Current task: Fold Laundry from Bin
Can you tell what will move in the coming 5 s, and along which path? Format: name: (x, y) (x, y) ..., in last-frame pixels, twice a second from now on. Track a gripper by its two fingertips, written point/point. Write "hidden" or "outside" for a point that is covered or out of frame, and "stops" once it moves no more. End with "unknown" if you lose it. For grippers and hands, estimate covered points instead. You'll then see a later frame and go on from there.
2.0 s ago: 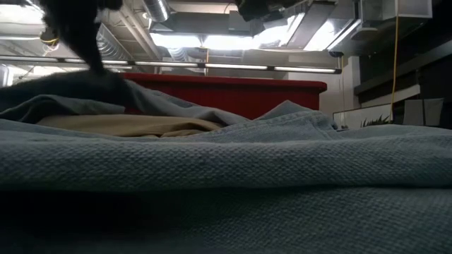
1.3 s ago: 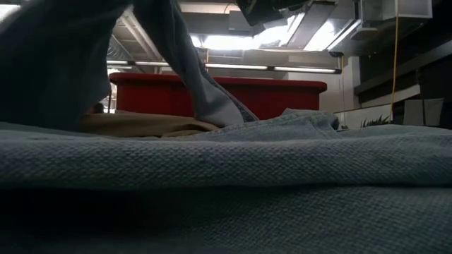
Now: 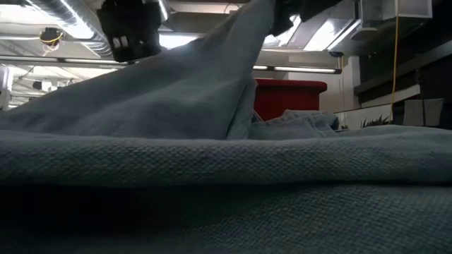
left gripper: (120, 61)/(147, 58) (116, 45)/(154, 49) (113, 38)/(158, 46) (115, 65)/(153, 67) (116, 92)/(147, 87) (117, 100)/(136, 95) (117, 86)/(123, 84) (113, 54)/(119, 52) outside outside outside
right gripper: (264, 7)/(270, 10) (263, 3)/(269, 6) (263, 0)/(268, 2) (263, 0)/(268, 2) (263, 0)/(268, 2) (263, 0)/(269, 2) (268, 0)/(274, 2) (281, 0)/(286, 1) outside (298, 89)/(325, 86) (294, 100)/(313, 97)

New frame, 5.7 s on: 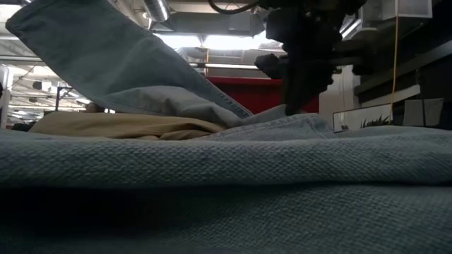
light blue jeans: (210, 158) (210, 157) (210, 157) (210, 157) (210, 157) (210, 157) (210, 157) (210, 157) (212, 155) (215, 157) (219, 162)
left gripper: outside outside outside outside outside outside outside outside outside (59, 12)/(65, 9) (95, 24)/(98, 14)
right gripper: (288, 116)/(297, 113) (278, 112)/(285, 111) (273, 110)/(279, 110) (264, 94)/(271, 95) (248, 72)/(260, 78) (243, 80)/(262, 92) (245, 95)/(262, 109) (249, 105)/(257, 110) (248, 75)/(253, 77) (252, 46)/(257, 48) (253, 46)/(258, 47)

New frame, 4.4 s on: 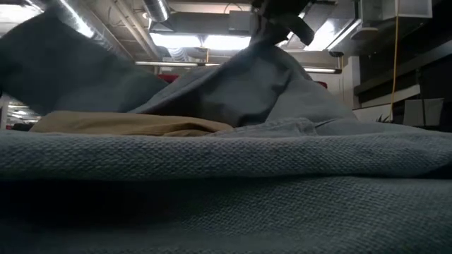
light blue jeans: (214, 155) (219, 162) (219, 162) (219, 163) (219, 164) (218, 154) (216, 144) (218, 138) (227, 144) (216, 149) (212, 157)
left gripper: (52, 10)/(58, 8) (86, 20)/(93, 11) (129, 38)/(119, 30) (129, 97)/(117, 86) (133, 117)/(127, 113) outside outside outside outside (88, 0)/(93, 0) (108, 49)/(112, 47)
right gripper: (252, 47)/(257, 48) (253, 46)/(258, 47) (253, 46)/(258, 47) (253, 46)/(258, 47) (253, 46)/(258, 47) outside outside outside outside (249, 58)/(254, 59) (243, 74)/(247, 76)

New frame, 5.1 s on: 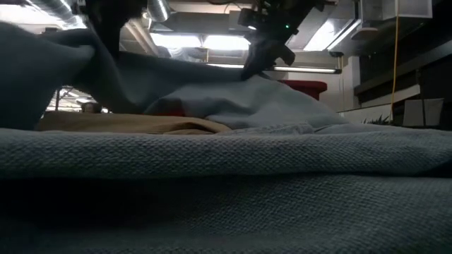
left gripper: (113, 61)/(117, 59) (112, 70)/(117, 68) (112, 72)/(116, 70) (112, 72)/(116, 71) (112, 72)/(116, 71) (112, 72)/(116, 71) (111, 72)/(115, 71) (109, 70)/(114, 68) (123, 44)/(127, 43) (106, 36)/(110, 35) (100, 34)/(105, 32)
right gripper: (241, 78)/(245, 80) (244, 73)/(246, 84) (243, 45)/(249, 50) (230, 42)/(236, 46) (217, 83)/(223, 91) (216, 106)/(221, 115) (218, 128)/(225, 135) (221, 126)/(226, 128) (226, 77)/(231, 79) (243, 83)/(251, 86) (232, 84)/(244, 89)

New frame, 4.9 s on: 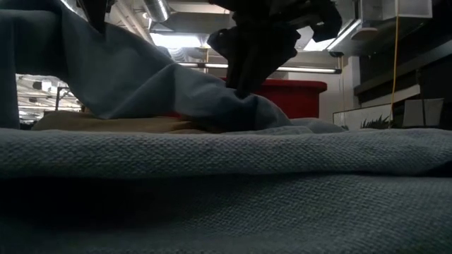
light blue jeans: (209, 155) (209, 155) (209, 155) (209, 157) (210, 164) (213, 168) stops
left gripper: (100, 34)/(105, 32) (100, 33)/(105, 32) (100, 33)/(105, 32) (107, 42)/(112, 41) (87, 86)/(91, 85) (91, 95)/(96, 93) (106, 84)/(111, 80) (122, 60)/(120, 54) (130, 69)/(127, 64) (139, 100)/(141, 94) (143, 101)/(148, 98)
right gripper: (230, 92)/(241, 97) (239, 54)/(255, 55) (303, 92)/(321, 95) (350, 161)/(371, 162) (357, 164)/(367, 164) stops

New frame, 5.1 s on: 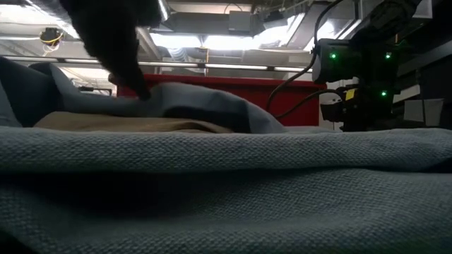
left gripper: (144, 100)/(149, 97) (122, 63)/(127, 62) (88, 51)/(100, 47) (31, 40)/(61, 30) outside outside outside outside outside (0, 123)/(0, 120) (0, 130)/(3, 126)
right gripper: (357, 164)/(364, 164) (357, 163)/(364, 163) (359, 163)/(366, 163) (362, 162)/(369, 162) (362, 162)/(369, 162) (368, 156)/(375, 156) stops

